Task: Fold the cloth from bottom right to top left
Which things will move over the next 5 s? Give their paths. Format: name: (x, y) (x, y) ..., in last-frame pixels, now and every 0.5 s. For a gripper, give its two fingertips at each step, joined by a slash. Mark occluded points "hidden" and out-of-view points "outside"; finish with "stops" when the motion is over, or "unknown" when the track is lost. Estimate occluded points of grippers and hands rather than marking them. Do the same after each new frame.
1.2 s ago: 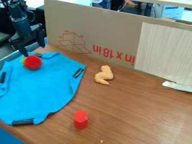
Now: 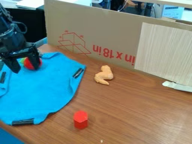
blue cloth: (37, 87) (37, 87) (37, 87) (37, 87) (37, 87) (37, 87) (37, 88) (36, 83) (36, 76) (37, 70) (37, 64)
black robot gripper: (17, 73)/(37, 69) (21, 85)/(32, 88) (20, 99)/(25, 108) (17, 113)/(21, 122) (22, 118)/(25, 126) (26, 120)/(30, 127) (23, 121)/(27, 125) (22, 101)/(25, 103) (23, 75)/(27, 75) (27, 61)/(31, 60) (29, 51)/(34, 49)

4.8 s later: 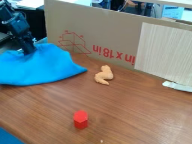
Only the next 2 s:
blue cloth: (37, 66) (37, 62) (37, 62) (40, 66) (40, 66)
black robot gripper: (28, 54)/(33, 52) (29, 48)/(34, 46) (29, 46)/(35, 44) (25, 44)/(35, 43) (21, 40)/(33, 39)

